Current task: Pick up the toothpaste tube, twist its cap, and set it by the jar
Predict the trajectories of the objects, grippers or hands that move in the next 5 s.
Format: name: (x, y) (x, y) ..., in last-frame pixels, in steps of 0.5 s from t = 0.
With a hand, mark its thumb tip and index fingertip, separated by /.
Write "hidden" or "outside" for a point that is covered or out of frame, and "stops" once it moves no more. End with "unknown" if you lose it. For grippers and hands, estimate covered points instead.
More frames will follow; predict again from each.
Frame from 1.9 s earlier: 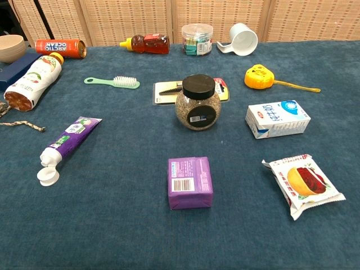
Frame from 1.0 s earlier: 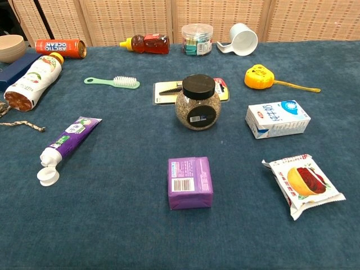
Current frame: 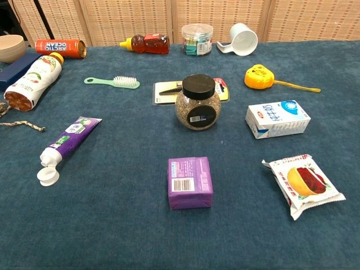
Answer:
purple toothpaste tube: (69, 143) (69, 143) (69, 143) (72, 142) (82, 138) (84, 138) (85, 137) (96, 135) (114, 130) (117, 129) (120, 126)
left robot hand: outside (0, 136)/(35, 75) (30, 152)/(67, 92) (47, 154)/(84, 97) (63, 141)/(98, 85) (56, 140)/(94, 88) (58, 143)/(98, 93) (86, 149)/(125, 99) (119, 144)/(151, 93) (111, 139)/(142, 90) (121, 138)/(150, 92)

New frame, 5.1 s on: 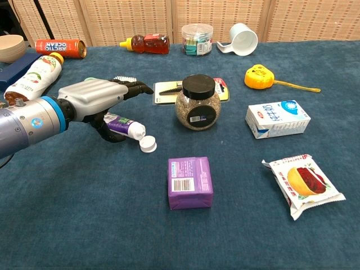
purple toothpaste tube: (121, 125) (124, 117) (134, 108) (137, 103) (137, 103) (137, 103) (134, 104) (119, 107) (99, 111) (101, 117) (103, 116)
left robot hand: (124, 138)/(152, 93) (130, 126)/(155, 87) (132, 109)/(155, 71) (130, 106)/(151, 75) (136, 103)/(151, 90) (140, 109)/(154, 95) (141, 115)/(154, 100) (127, 123)/(140, 107) (104, 127)/(120, 113) (110, 129)/(129, 114) (114, 127)/(134, 110)

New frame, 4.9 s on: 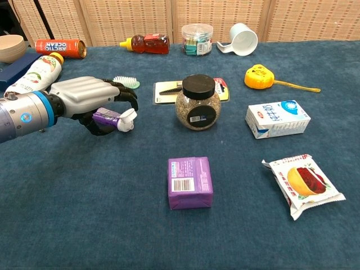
purple toothpaste tube: (103, 116) (102, 115) (96, 114) (93, 114) (94, 111) (93, 99) (74, 79) (62, 60) (69, 47) (91, 43) (123, 43)
left robot hand: (114, 128)/(136, 110) (113, 126)/(127, 111) (106, 124)/(119, 109) (102, 123)/(115, 108) (105, 117)/(115, 102) (105, 105)/(116, 90) (86, 87)/(102, 70) (77, 68)/(96, 48) (85, 57)/(107, 35) (106, 53)/(130, 31) (135, 52)/(159, 31)
right robot hand: outside outside outside outside outside outside outside (359, 127)/(343, 25) (326, 130)/(290, 28) (290, 126)/(247, 21) (262, 125)/(218, 21)

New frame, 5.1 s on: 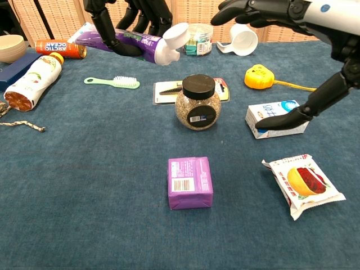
purple toothpaste tube: (130, 43) (150, 48) (154, 46) (152, 44) (150, 42) (137, 41) (131, 36) (134, 30) (146, 33) (164, 35) (174, 40)
left robot hand: (141, 52)/(165, 31) (161, 58)/(184, 38) (164, 53)/(187, 35) (163, 51)/(186, 32) (161, 47)/(182, 28) (148, 46)/(166, 27) (142, 42)/(158, 22) (145, 36)/(161, 17) (158, 39)/(175, 19) (177, 41)/(192, 21) (187, 46)/(203, 27)
right robot hand: (256, 126)/(212, 22) (252, 123)/(209, 25) (256, 132)/(213, 40) (248, 136)/(205, 49) (246, 136)/(208, 40) (267, 118)/(242, 25) (290, 57)/(267, 12) (300, 9)/(271, 3) (307, 0)/(272, 0) (294, 0)/(257, 0) (272, 4)/(239, 0)

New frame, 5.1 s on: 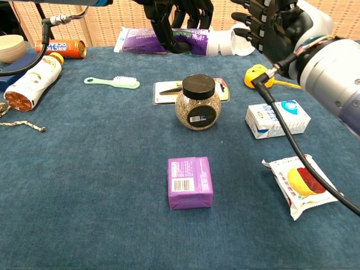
purple toothpaste tube: (175, 42) (181, 46) (188, 48) (194, 50) (193, 51) (193, 48) (195, 46) (198, 45) (201, 43) stops
left robot hand: (189, 48)/(205, 29) (196, 53)/(210, 33) (203, 55)/(217, 35) (210, 56)/(223, 36) (210, 57)/(222, 37) (209, 54)/(221, 34) (211, 51)/(223, 31) (216, 51)/(227, 31) (218, 48)/(228, 27) stops
right robot hand: (267, 6)/(235, 0) (259, 6)/(232, 0) (255, 6)/(231, 0) (253, 7)/(230, 0) (251, 7)/(227, 0) (253, 6)/(228, 0) (255, 5)/(229, 0) (257, 5)/(229, 0) (259, 4)/(231, 0) (262, 3)/(233, 0) (263, 4)/(234, 0)

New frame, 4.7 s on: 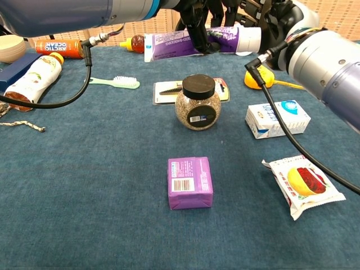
purple toothpaste tube: (202, 42) (204, 43) (206, 40) (192, 37) (156, 55) (138, 87) (173, 111) (170, 113) stops
left robot hand: (219, 47)/(229, 26) (220, 48)/(232, 27) (223, 43)/(235, 22) (209, 40)/(221, 19) (173, 60)/(186, 39) (151, 91)/(165, 74) (147, 90)/(170, 70) (111, 48)/(139, 28) (21, 28)/(55, 6) outside outside
right robot hand: (262, 3)/(233, 0) (263, 5)/(235, 0) (264, 3)/(233, 0) (269, 5)/(234, 0) (290, 0)/(252, 0) (309, 0)/(269, 0) (326, 0)/(286, 0) (349, 0)/(310, 0) (359, 0)/(340, 0) (349, 44)/(359, 0) outside

